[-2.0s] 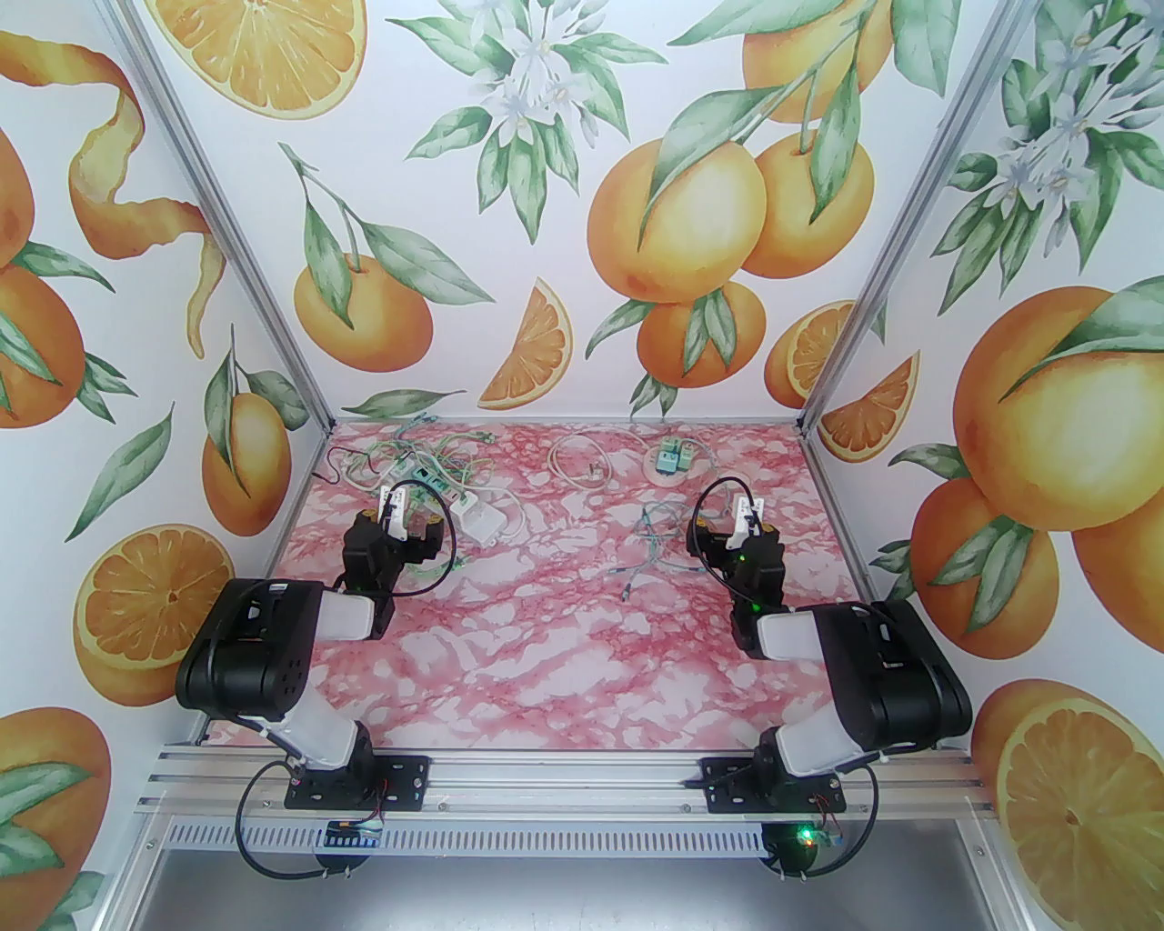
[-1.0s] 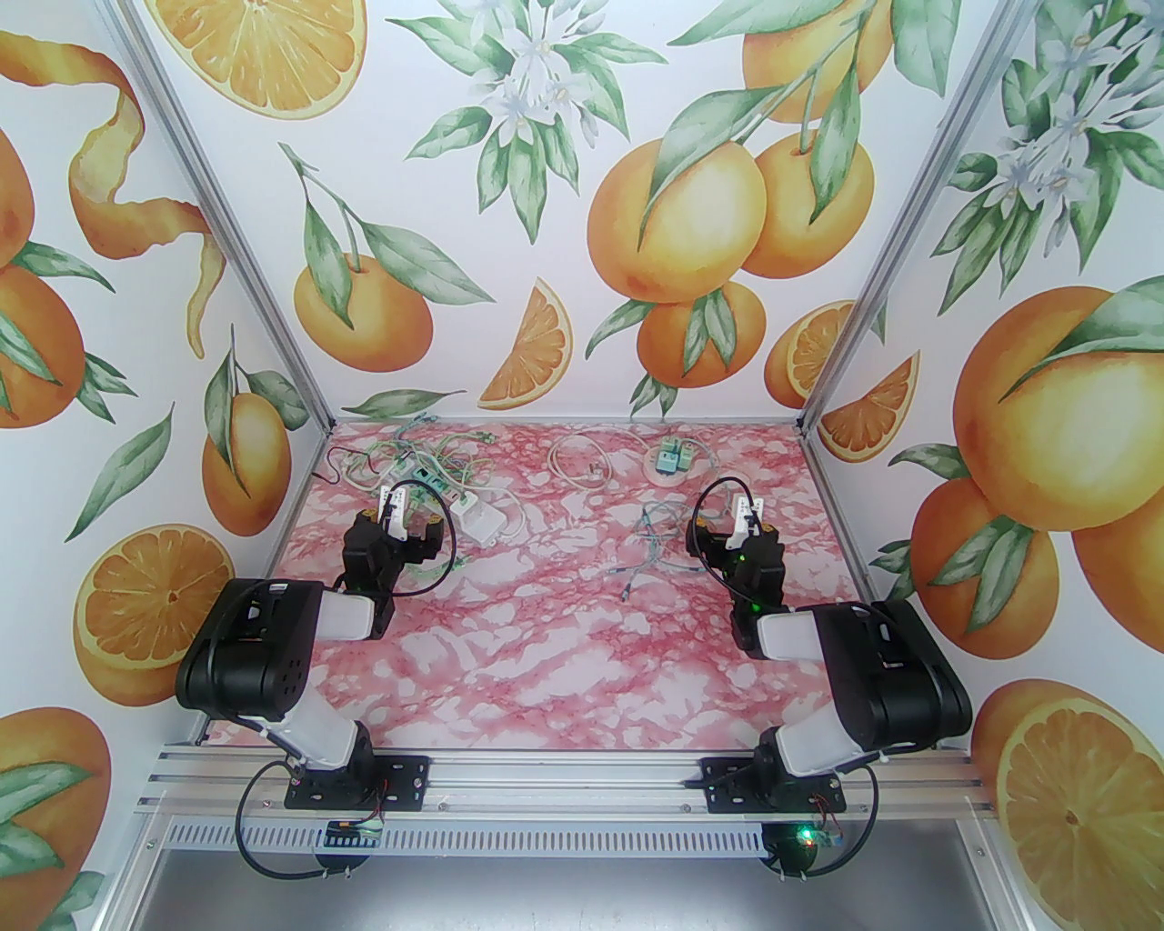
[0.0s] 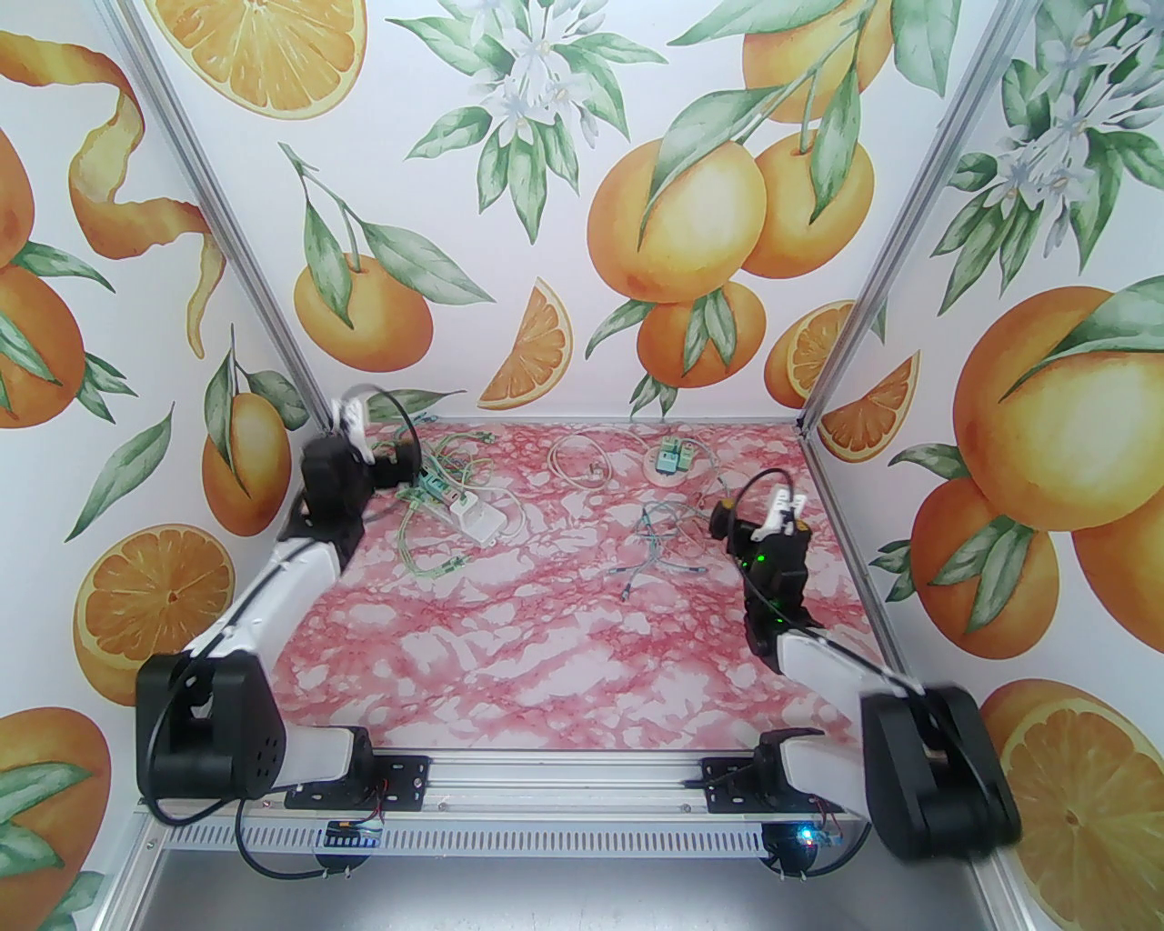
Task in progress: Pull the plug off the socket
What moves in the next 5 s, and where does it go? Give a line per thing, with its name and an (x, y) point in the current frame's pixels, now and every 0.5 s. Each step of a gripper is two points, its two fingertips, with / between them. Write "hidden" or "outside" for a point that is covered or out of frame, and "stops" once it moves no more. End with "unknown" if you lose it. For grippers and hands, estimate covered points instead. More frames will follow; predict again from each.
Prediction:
white power strip: (451, 500) (451, 500) (451, 500) (451, 500) (451, 500) (451, 500) (473, 519) (507, 548) (520, 560) stops
tangled green charging cables: (418, 476) (418, 476) (418, 476) (418, 476) (418, 476) (418, 476) (428, 483) (444, 493) (455, 500) stops
left gripper: (342, 451)/(387, 456) (372, 466)/(412, 476) (412, 505)/(450, 514) (434, 504)/(470, 514) (450, 500)/(482, 508) (456, 505)/(481, 501) (483, 531)/(505, 521) (520, 567)/(542, 554) (535, 580)/(557, 565) stops
right gripper: (727, 504)/(802, 515) (729, 498)/(782, 516) (696, 508)/(743, 526) (686, 516)/(733, 531) (685, 519)/(732, 534) (681, 521)/(729, 536) (676, 523)/(724, 538) (669, 527)/(716, 541) (653, 538)/(697, 550) (624, 561)/(659, 576) (600, 574)/(618, 598)

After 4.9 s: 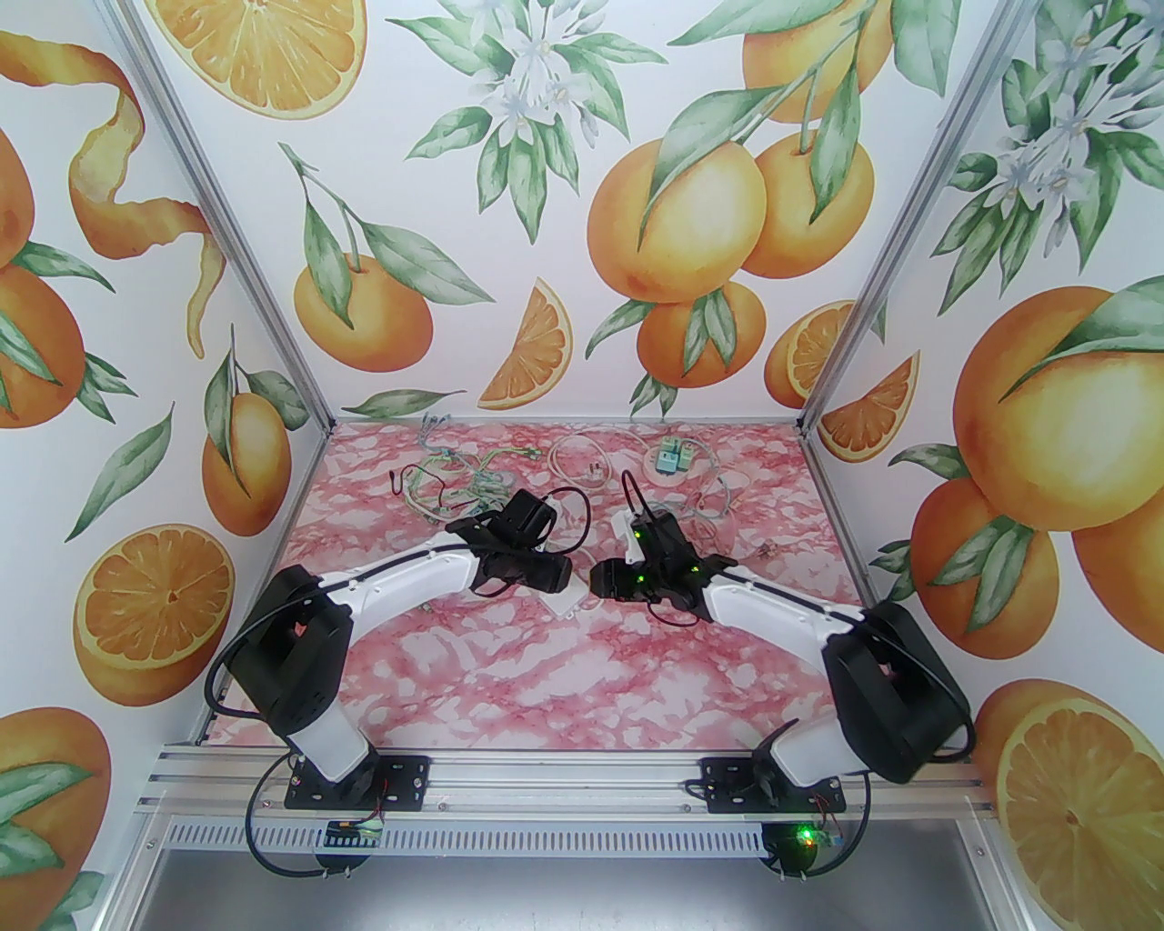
left gripper: (536, 580)/(557, 565) (536, 580)/(557, 565) (536, 581)/(557, 567) (535, 583)/(555, 568) (533, 584)/(553, 569) (530, 583)/(550, 568) (533, 587)/(553, 572) (530, 581)/(550, 567) (525, 569)/(545, 555) (519, 557)/(539, 543) (472, 527)/(493, 515)
right gripper: (604, 575)/(624, 598) (582, 569)/(594, 596) (567, 568)/(577, 595) (562, 570)/(571, 595) (560, 571)/(567, 595) (558, 571)/(566, 595) (558, 573)/(566, 596) (560, 571)/(567, 595) (567, 562)/(576, 586) (575, 553)/(584, 578) (588, 533)/(599, 558)

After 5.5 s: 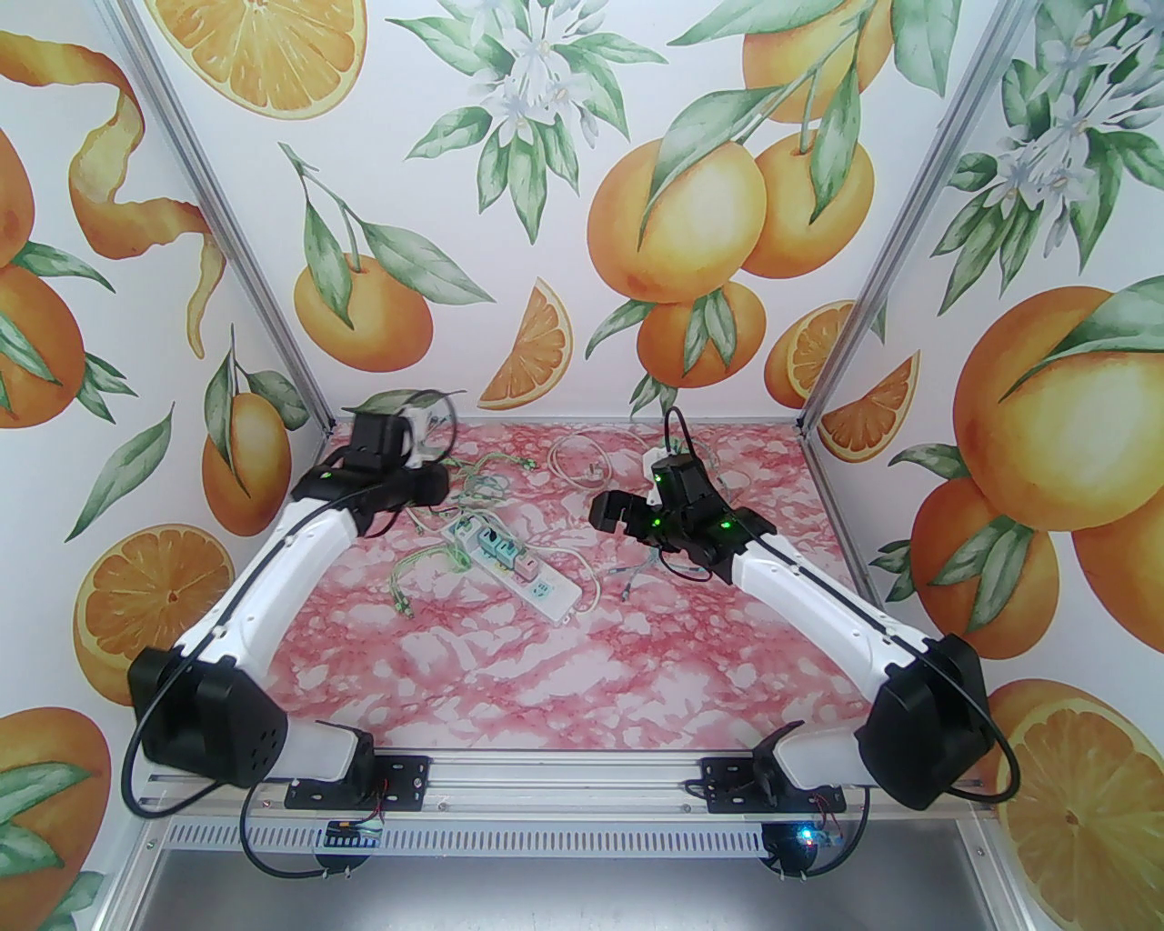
left gripper: (413, 493)/(435, 484) (354, 550)/(377, 543) (351, 575)/(374, 565) (351, 581)/(382, 563) (384, 581)/(417, 563) (424, 581)/(458, 565) (465, 580)/(499, 567) (468, 576)/(500, 576) (461, 571)/(491, 587) (464, 565)/(493, 588) (473, 562)/(499, 586)
right gripper: (602, 509)/(617, 535) (585, 502)/(600, 527) (576, 503)/(591, 528) (563, 514)/(578, 539) (560, 527)/(575, 551) (559, 539)/(576, 561) (558, 552)/(576, 572) (543, 562)/(564, 569) (523, 572)/(548, 561) (516, 575)/(539, 559) (516, 575)/(536, 560)

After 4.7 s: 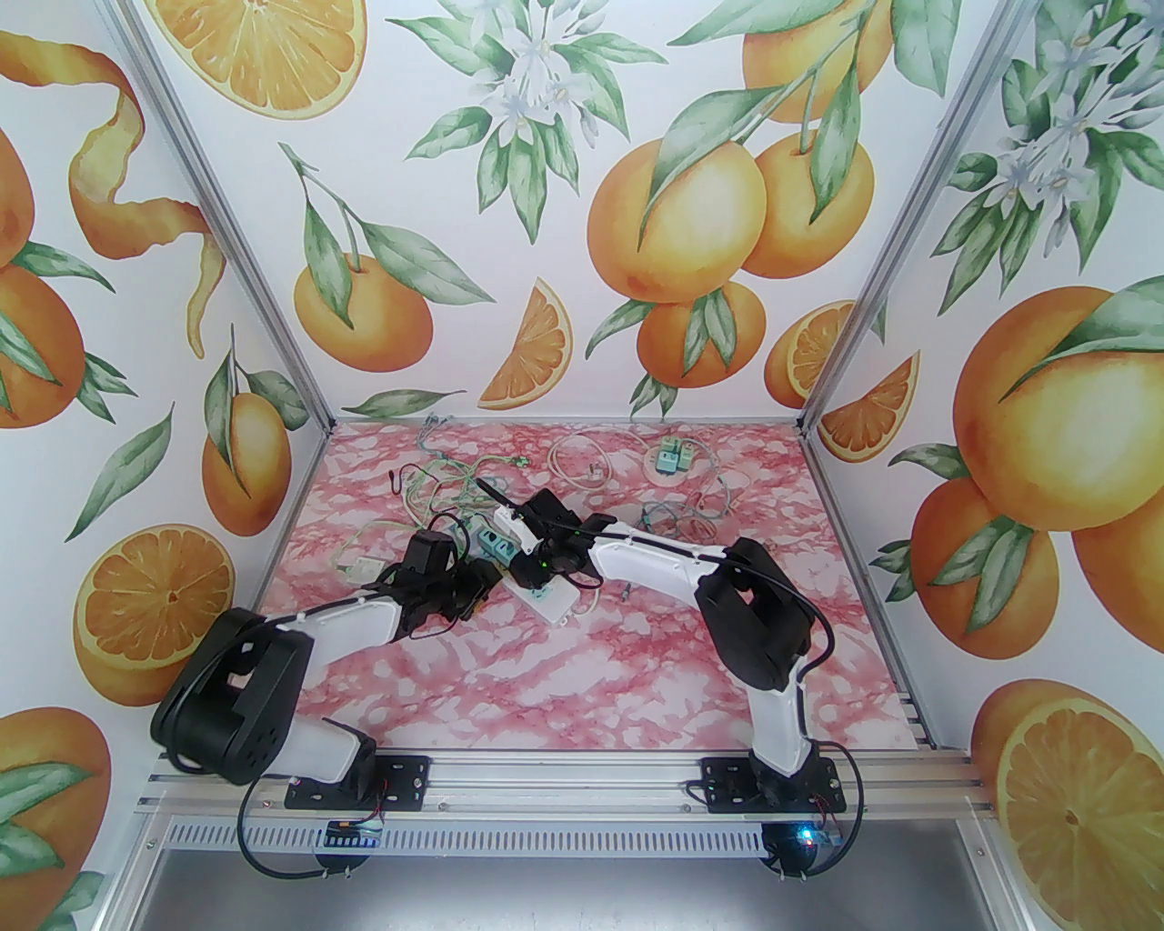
left gripper: (467, 562)/(497, 586) (477, 562)/(500, 586) (477, 560)/(501, 584) (478, 560)/(502, 584) (476, 558)/(501, 582) (440, 547)/(468, 569) (363, 530)/(395, 553) (323, 523)/(356, 546) stops
right gripper: (516, 575)/(536, 560) (516, 575)/(536, 560) (513, 579)/(532, 564) (515, 574)/(535, 560) (515, 566)/(535, 551) (509, 556)/(529, 541) (479, 544)/(499, 530) (437, 573)/(458, 559) (423, 603)/(446, 590) (424, 614)/(451, 600) (425, 625)/(455, 610)

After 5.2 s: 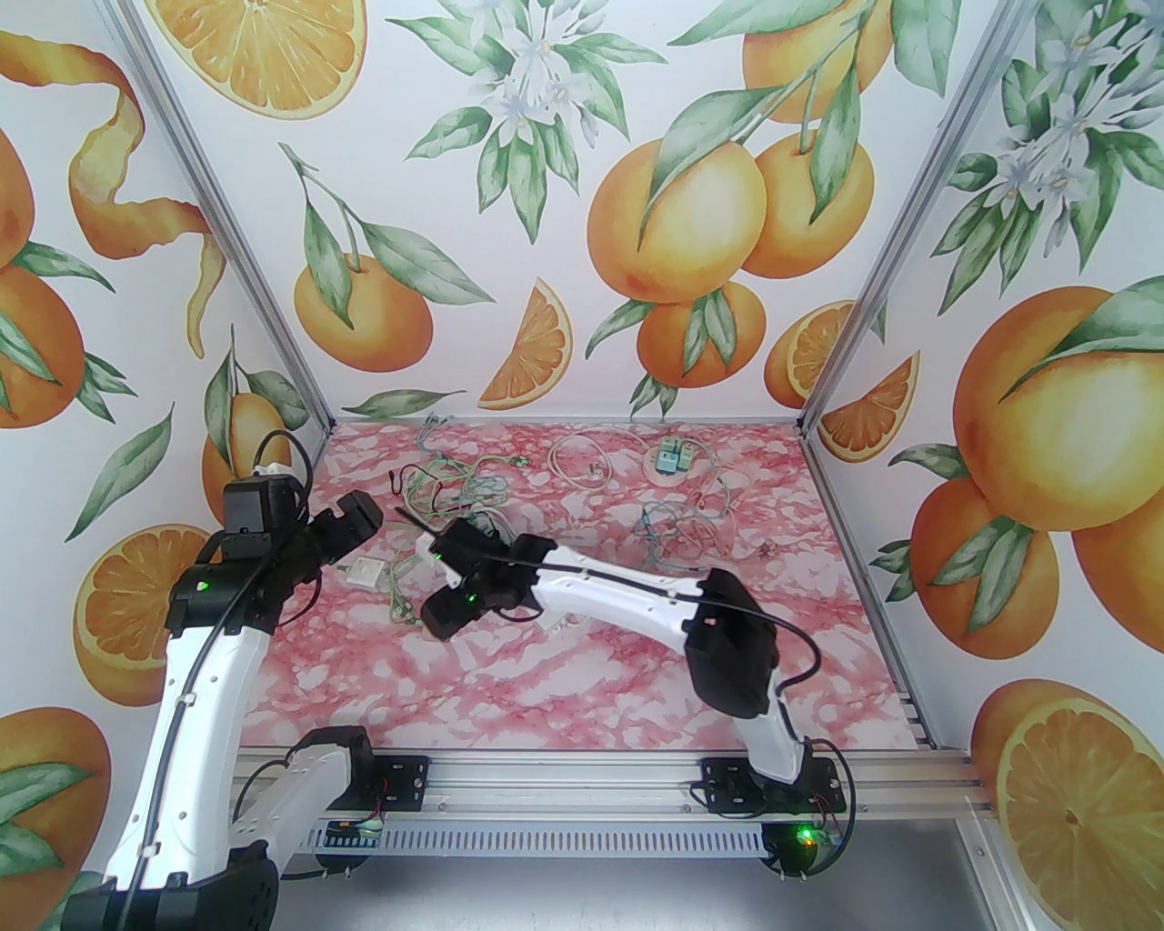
left gripper: (326, 520)/(358, 544) (388, 534)/(419, 554) (447, 550)/(480, 564) (482, 555)/(517, 555) (494, 557)/(523, 547) (501, 555)/(526, 548) (505, 552)/(530, 549) (506, 552)/(531, 548) (507, 551)/(533, 547) (507, 546)/(533, 542) (493, 541)/(518, 537)
right gripper: (426, 629)/(457, 615) (485, 581)/(515, 567) (523, 560)/(545, 567) (550, 559)/(562, 583) (560, 559)/(569, 584) (558, 556)/(566, 582) (554, 552)/(561, 577) (548, 548)/(553, 573) (542, 544)/(545, 568) stops

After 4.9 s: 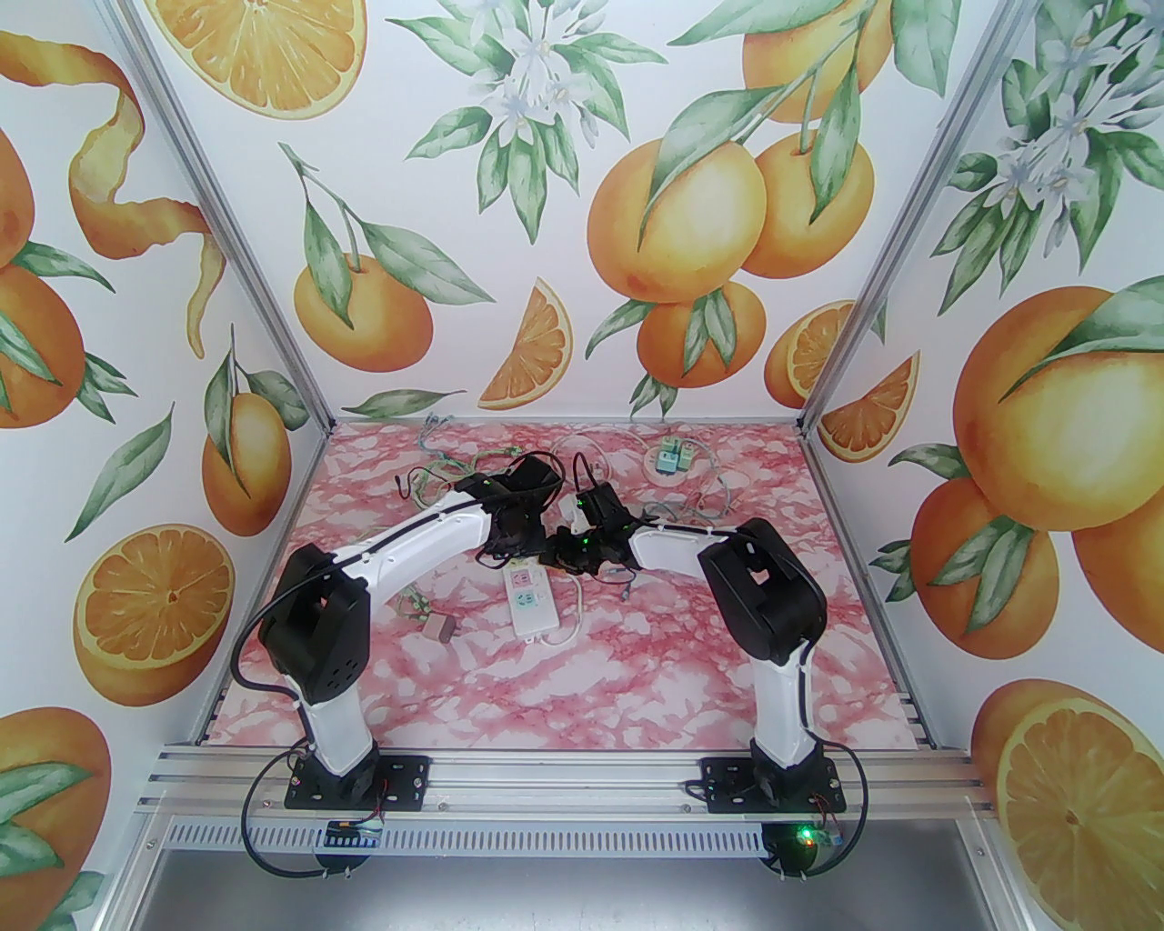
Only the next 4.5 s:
left gripper: (507, 540)/(533, 536) (434, 546)/(458, 541) (360, 551)/(384, 545) (365, 617)/(387, 609) (369, 633)/(393, 620) (374, 622)/(409, 602) (447, 557)/(480, 544) (488, 540)/(524, 535) (501, 536)/(529, 533) (502, 536)/(527, 531)

